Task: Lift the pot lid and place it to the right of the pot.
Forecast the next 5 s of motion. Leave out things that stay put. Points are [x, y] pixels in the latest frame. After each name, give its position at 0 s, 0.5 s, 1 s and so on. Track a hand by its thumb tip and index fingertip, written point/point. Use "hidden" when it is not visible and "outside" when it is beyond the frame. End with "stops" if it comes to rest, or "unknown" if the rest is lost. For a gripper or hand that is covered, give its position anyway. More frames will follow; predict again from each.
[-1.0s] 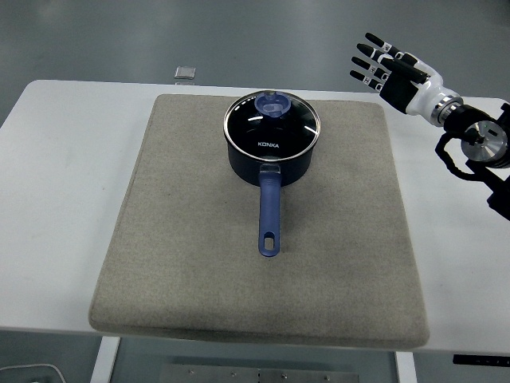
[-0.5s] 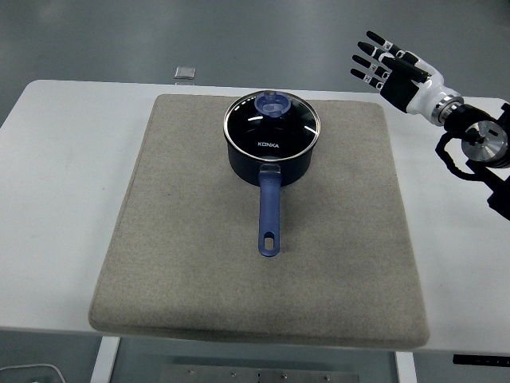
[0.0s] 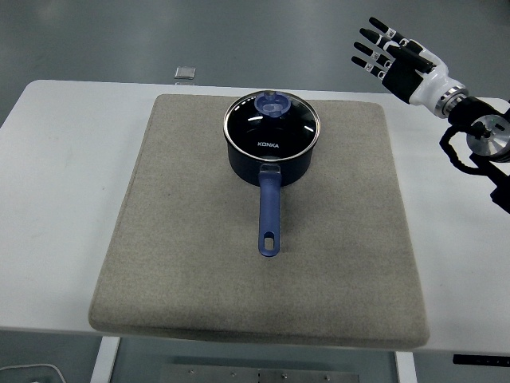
white and black robot hand: [388, 49]/[371, 19] [382, 57]/[365, 21] [345, 51]/[349, 13] [323, 73]/[314, 25] [305, 100]/[277, 59] [294, 116]/[261, 78] [285, 121]/[253, 83] [280, 124]/[251, 91] [280, 124]/[255, 96] [282, 122]/[257, 95] [284, 118]/[260, 90]

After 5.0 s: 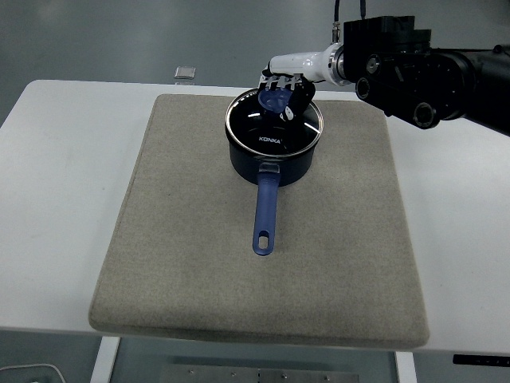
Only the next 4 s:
glass pot lid with blue knob: [274, 120] [298, 96] [362, 83] [374, 116] [376, 143] [366, 151] [362, 154] stops
white and black robot hand: [284, 118]/[260, 90] [302, 93]/[282, 64] [367, 79]/[349, 49] [379, 113]/[361, 85] [381, 142]/[365, 115] [367, 145]/[351, 116] [344, 121]/[327, 84] [332, 86]/[323, 48] [371, 54]/[350, 20]

